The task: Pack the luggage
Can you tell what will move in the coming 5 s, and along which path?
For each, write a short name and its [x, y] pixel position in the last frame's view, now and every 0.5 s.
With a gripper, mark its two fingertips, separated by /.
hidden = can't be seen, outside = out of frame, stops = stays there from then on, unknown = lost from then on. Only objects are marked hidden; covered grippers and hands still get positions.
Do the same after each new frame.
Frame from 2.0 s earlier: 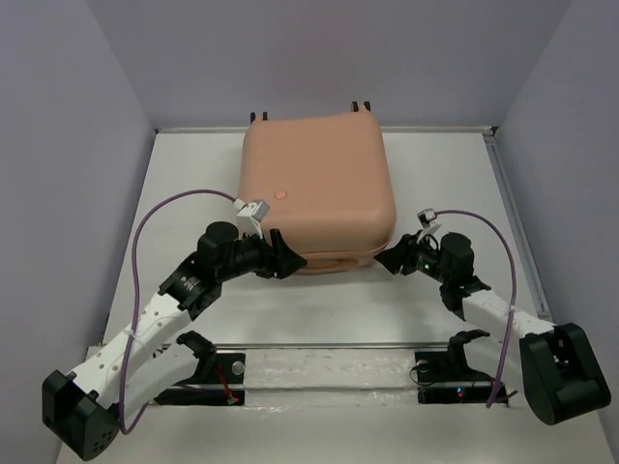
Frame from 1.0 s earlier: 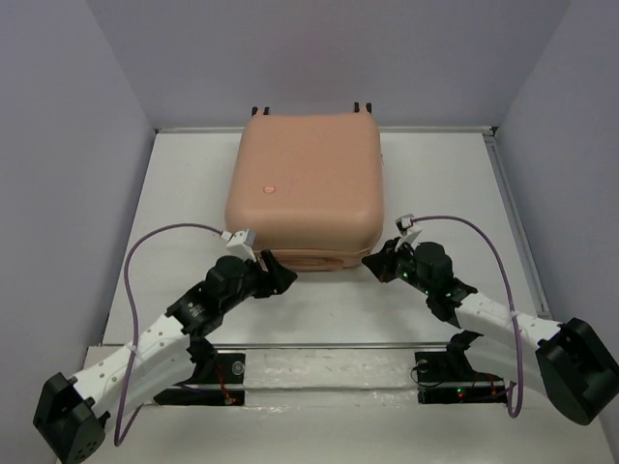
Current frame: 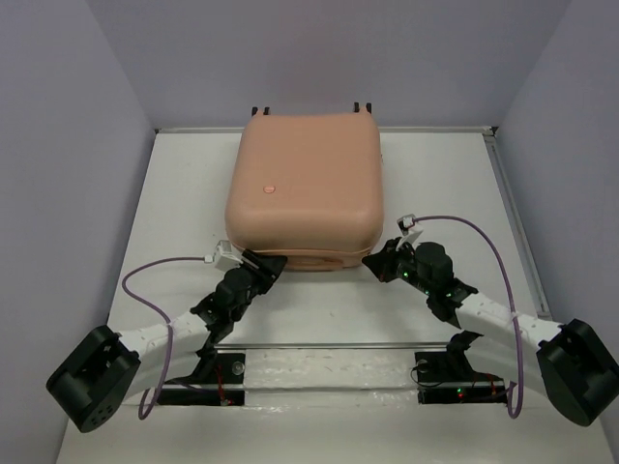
pink hard-shell suitcase: [306, 190] [310, 188] [318, 184] [318, 184] [318, 187] [318, 187] [318, 185] [322, 187] [318, 197] [311, 201] [309, 202]
robot's left gripper: [276, 266]/[284, 256] [285, 258]/[290, 252] [295, 252]/[299, 247] [290, 259]/[296, 253] [254, 236]/[274, 227] [221, 182]/[239, 163] [233, 199]/[246, 179] [257, 246]/[272, 230] [220, 184]/[246, 168] [203, 170]/[222, 149] [219, 155]/[231, 133]
robot's right gripper: [362, 258]/[362, 258] [360, 258]/[360, 258] [316, 258]/[316, 258] [292, 265]/[301, 261] [364, 221]/[364, 221] [408, 193]/[408, 193] [389, 182]/[390, 183] [384, 157]/[390, 158] [375, 155]/[390, 158] [375, 160]/[399, 161] [378, 176]/[401, 175]

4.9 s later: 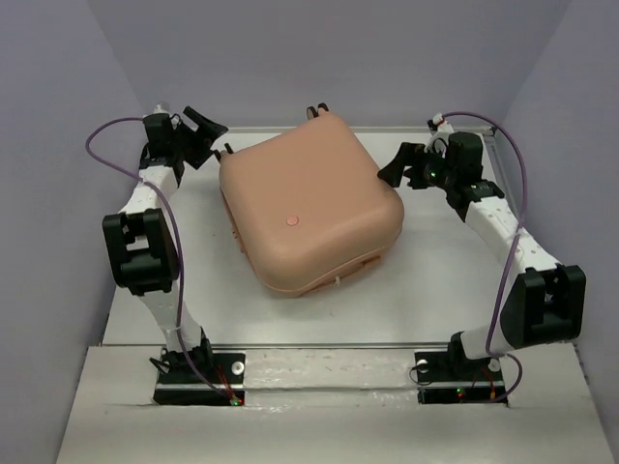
pink hard-shell suitcase: [309, 202] [309, 202] [309, 202] [306, 201] [306, 208] [306, 208] [306, 208] [306, 208] [310, 197] [318, 195] [338, 190]
robot's left gripper: [213, 150]/[227, 128] [232, 157]/[240, 137] [232, 148]/[237, 129] [222, 128]/[229, 108] [217, 160]/[224, 140] [216, 159]/[225, 137] [178, 143]/[194, 124] [228, 252]/[231, 249] [278, 279]/[280, 278] [291, 281]/[294, 280] [292, 272]/[302, 269]
robot's right gripper: [378, 173]/[402, 173] [378, 177]/[401, 176] [379, 180]/[402, 180] [372, 170]/[394, 171] [385, 178]/[406, 178] [334, 292]/[338, 288] [333, 285]/[345, 279] [336, 274]/[336, 274] [355, 259]/[355, 259] [327, 291]/[327, 291] [319, 288]/[319, 288]

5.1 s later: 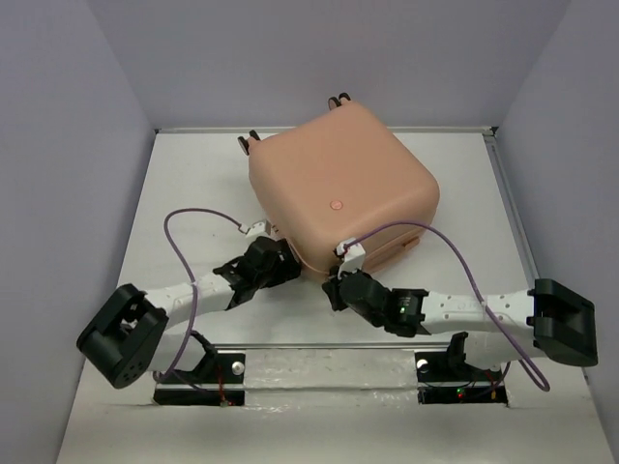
pink hard-shell suitcase: [342, 188] [342, 188] [342, 188] [342, 188] [340, 189] [328, 191] [293, 191] [292, 189] [294, 184] stops
robot's left gripper: [279, 272]/[300, 265] [238, 199]/[258, 184] [242, 138]/[259, 119] [246, 143]/[262, 124] [254, 139]/[260, 128] [225, 160]/[230, 147] [185, 195]/[188, 180] [197, 210]/[201, 196] [205, 193]/[214, 188] [308, 272]/[314, 272] [314, 259]/[321, 260]
robot's right gripper: [320, 286]/[320, 286] [322, 287]/[322, 287] [322, 287]/[322, 287] [322, 288]/[322, 288] [322, 288]/[322, 288] [335, 281]/[335, 281] [335, 274]/[335, 274] [353, 253]/[353, 253] [361, 252]/[361, 252] [355, 251]/[358, 250] [355, 246]/[360, 245]

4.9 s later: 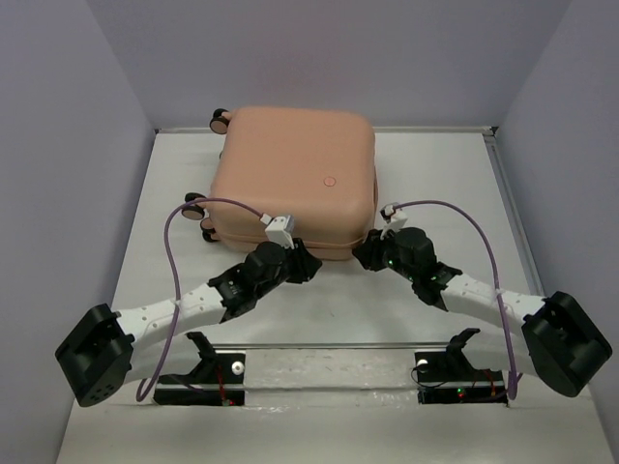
pink hard-shell suitcase: [294, 184] [294, 184] [294, 184] [294, 183] [296, 179] [291, 175] [291, 175] [291, 175] [291, 175] [296, 183] [343, 178]
robot's left gripper: [314, 260]/[320, 261] [313, 253]/[320, 254] [312, 254]/[319, 254] [315, 249]/[322, 249] [329, 240]/[337, 241] [311, 230]/[336, 232] [180, 200]/[203, 181] [194, 198]/[207, 175] [197, 187]/[203, 170] [200, 198]/[209, 182] [268, 213]/[283, 204]
robot's right gripper: [354, 247]/[359, 245] [362, 244]/[372, 240] [355, 249]/[366, 244] [358, 246]/[358, 246] [353, 255]/[353, 255] [332, 253]/[332, 253] [329, 256]/[329, 256] [329, 257]/[329, 257] [328, 257]/[328, 257] [256, 256]/[256, 256] [323, 249]/[323, 249]

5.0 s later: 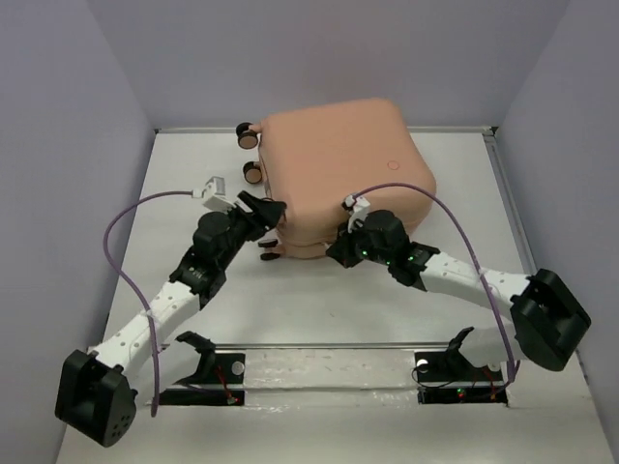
pink hard-shell suitcase: [343, 178] [358, 171] [365, 169] [365, 172] [365, 173] [364, 175] [364, 176] [366, 177] [338, 164] [331, 165] [346, 172]
robot's left gripper: [268, 213]/[284, 204] [324, 230]/[342, 227] [341, 240]/[359, 239] [224, 167]/[255, 162] [244, 175]/[271, 182] [250, 157]/[275, 168] [255, 148]/[280, 162] [268, 147]/[281, 157] [253, 172]/[269, 177] [272, 216]/[288, 215] [308, 234]/[319, 230]
robot's right gripper: [323, 249]/[323, 249] [323, 262]/[323, 262] [336, 258]/[336, 258] [342, 264]/[342, 264] [340, 266]/[340, 266] [335, 268]/[335, 268] [334, 269]/[334, 269] [339, 267]/[339, 267] [366, 248]/[366, 248] [350, 245]/[350, 245] [286, 267]/[286, 267]

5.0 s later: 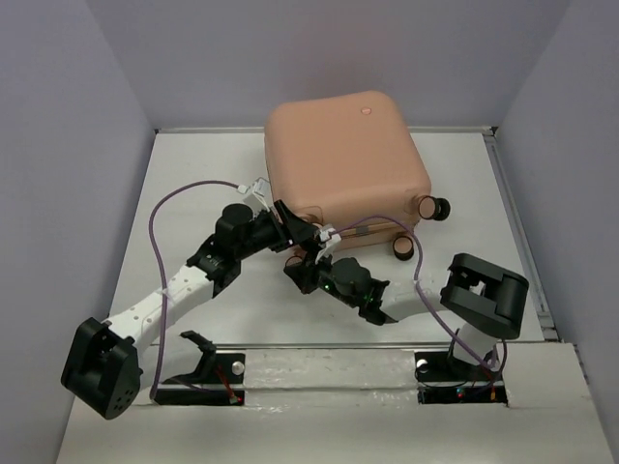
pink hard-shell suitcase: [346, 172] [341, 178] [333, 180] [332, 180] [331, 179] [331, 177] [334, 178] [332, 183] stops
robot's left gripper: [307, 233]/[318, 228] [294, 237]/[306, 233] [267, 231]/[279, 227] [266, 231]/[277, 228] [266, 232]/[278, 229] [268, 230]/[279, 226] [289, 236]/[298, 231] [288, 244]/[296, 238] [290, 246]/[297, 241] [286, 245]/[293, 239] [253, 241]/[265, 239]
robot's right gripper: [286, 265]/[286, 265] [374, 254]/[375, 254] [388, 243]/[399, 244] [383, 246]/[394, 244] [385, 243]/[386, 243] [358, 250]/[358, 250] [272, 261]/[272, 261] [265, 289]/[282, 279] [284, 269]/[310, 255] [277, 250]/[293, 241] [273, 247]/[290, 238]

